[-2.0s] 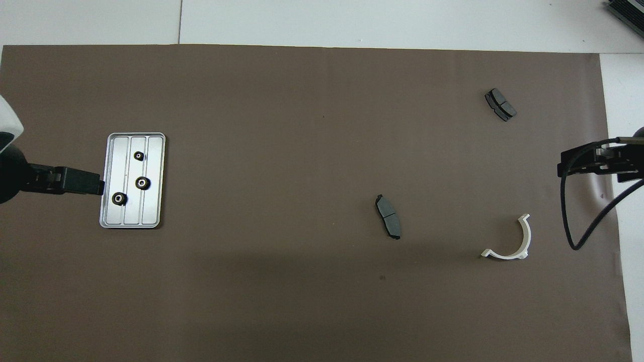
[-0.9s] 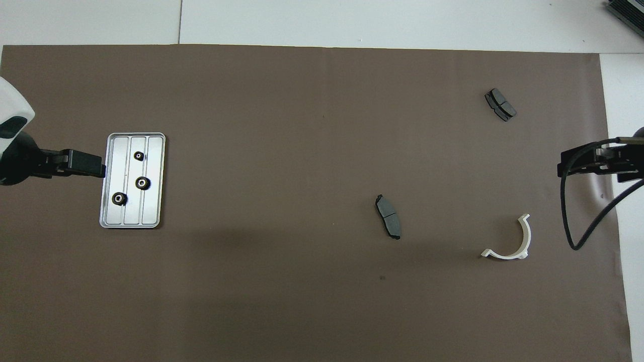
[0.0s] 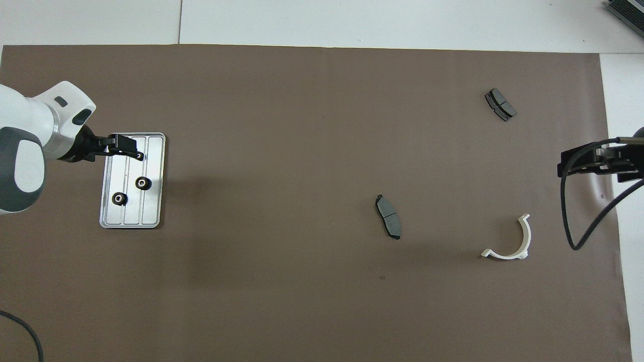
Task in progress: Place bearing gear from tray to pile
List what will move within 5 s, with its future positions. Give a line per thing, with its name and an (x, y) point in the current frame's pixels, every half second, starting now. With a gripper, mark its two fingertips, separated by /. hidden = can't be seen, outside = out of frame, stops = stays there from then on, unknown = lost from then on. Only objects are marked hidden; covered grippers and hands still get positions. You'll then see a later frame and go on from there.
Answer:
small black bearing gear: (139, 156) (139, 156) (139, 156) (139, 156) (139, 156) (139, 156) (140, 156) (147, 153) (163, 147) hidden hidden
robot's left gripper: (133, 151)/(94, 155) (150, 152)/(115, 157) (148, 153)/(124, 157) (152, 154)/(129, 159) (148, 154)/(130, 159) (144, 155)/(133, 158) (143, 155)/(134, 158) (148, 155)/(139, 157) (187, 153)/(178, 157) (259, 164)/(251, 171) (312, 174)/(305, 182)

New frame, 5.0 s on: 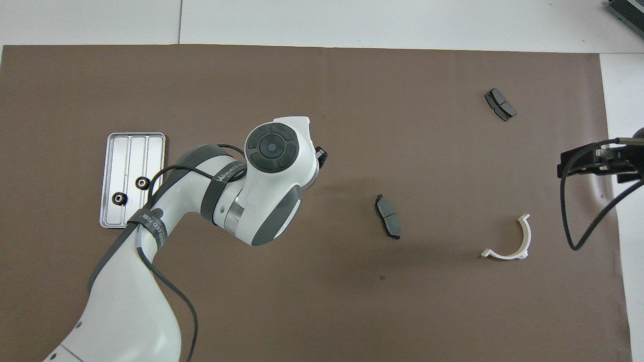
black bearing gear: (143, 183) (143, 183) (143, 183) hidden (143, 183) (143, 183) (143, 183) (143, 183) (143, 183) (145, 175) (189, 170)
robot's left gripper: (309, 174)/(302, 181) (338, 198)/(331, 204) (335, 186)/(312, 204) (242, 161)/(211, 170) (184, 179)/(154, 178) (154, 173)/(126, 171) (151, 183)/(125, 182) (150, 186)/(131, 185) (148, 184)/(135, 184) (148, 175)/(135, 175) (188, 171)/(175, 174)
robot's right gripper: (619, 175)/(563, 171) (619, 175)/(563, 171) (619, 176)/(562, 171) (591, 168)/(537, 165) (443, 162)/(398, 160) (370, 182)/(332, 181) (354, 200)/(319, 201) (349, 203)/(327, 203) (344, 207)/(325, 207) (339, 207)/(331, 208) (351, 197)/(342, 196)

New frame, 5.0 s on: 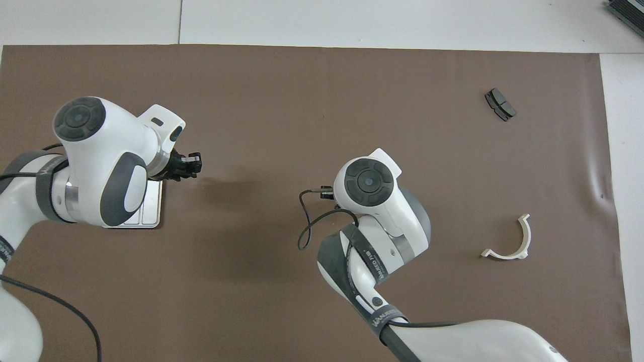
black bearing gear: (192, 170) hidden hidden hidden (323, 220) (323, 220) (323, 220) (323, 220) hidden hidden hidden
robot's left gripper: (194, 172)/(180, 175) (265, 187)/(253, 194) (324, 213)/(313, 221) (334, 211)/(317, 223) (279, 179)/(247, 197) (186, 168)/(148, 173) (130, 179)/(95, 177) (130, 197)/(100, 195) (132, 202)/(107, 203) (130, 196)/(107, 196) (128, 195)/(110, 196)
robot's right gripper: (354, 194)/(345, 194) (437, 153)/(428, 152) (482, 135)/(473, 134) (469, 131)/(462, 129) (468, 130)/(459, 128) (470, 125)/(437, 119) (415, 151)/(377, 149) (367, 196)/(330, 197) (345, 222)/(311, 226) (335, 224)/(311, 228) (334, 224)/(311, 227)

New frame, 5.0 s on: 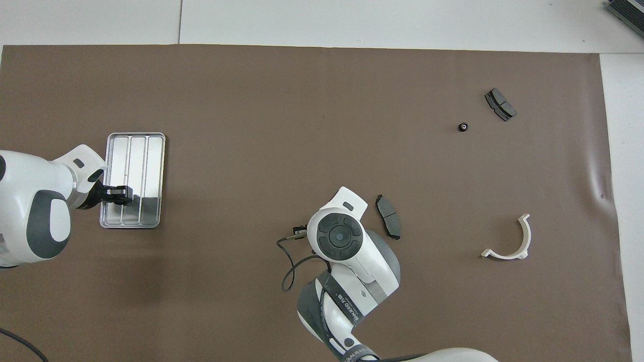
black bearing gear: (119, 199) (119, 199) (121, 192) (160, 173) (214, 183) hidden hidden hidden (332, 213) stops
robot's left gripper: (128, 195)/(109, 196) (125, 195)/(112, 196) (126, 189)/(113, 191) (163, 171)/(150, 176) (226, 181)/(214, 189) (289, 196)/(277, 205) (338, 209)/(326, 216) (342, 206)/(330, 214) (339, 180)/(310, 201) (248, 151)/(214, 169) (154, 140)/(112, 148)
robot's right gripper: (334, 224)/(311, 227) (333, 222)/(311, 225) (332, 218)/(312, 222) (330, 217)/(318, 220) (381, 185)/(368, 185) (476, 162)/(462, 163) (480, 160)/(467, 160) (478, 165)/(465, 165) (491, 161)/(461, 161) (465, 152)/(427, 150) (389, 178)/(350, 176)

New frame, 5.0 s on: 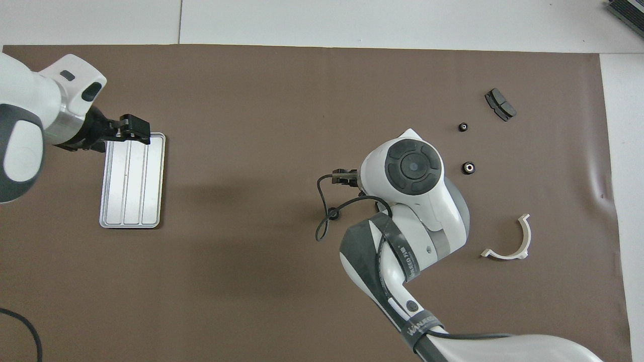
black bearing gear: (332, 213) hidden hidden hidden hidden hidden hidden (441, 162) stops
robot's left gripper: (147, 138)/(105, 146) (74, 143)/(20, 149) (67, 151)/(8, 156) (72, 155)/(17, 163) (46, 158)/outside (50, 158)/outside (82, 159)/(26, 160) (74, 159)/(17, 161) stops
robot's right gripper: (385, 181)/(347, 178) (353, 211)/(317, 212) (348, 212)/(321, 213) (345, 215)/(322, 216) (340, 215)/(327, 216) (354, 200)/(341, 200) (423, 160)/(410, 159) (450, 161)/(437, 161) (456, 164)/(435, 163) (481, 142)/(444, 138) (539, 138)/(495, 132)

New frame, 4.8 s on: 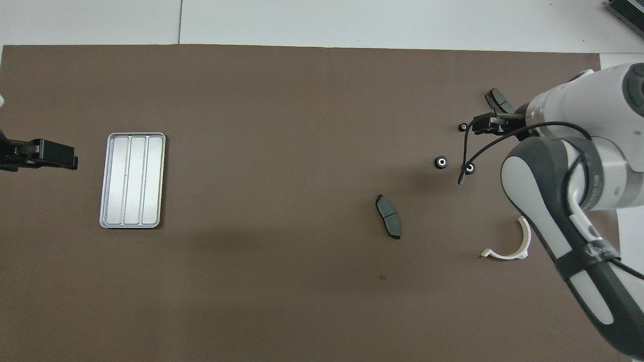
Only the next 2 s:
robot's right gripper: (521, 135)/(480, 129) (583, 156)/(535, 150) (623, 169)/(569, 161) (623, 175)/(568, 170) (631, 180)/(575, 175)

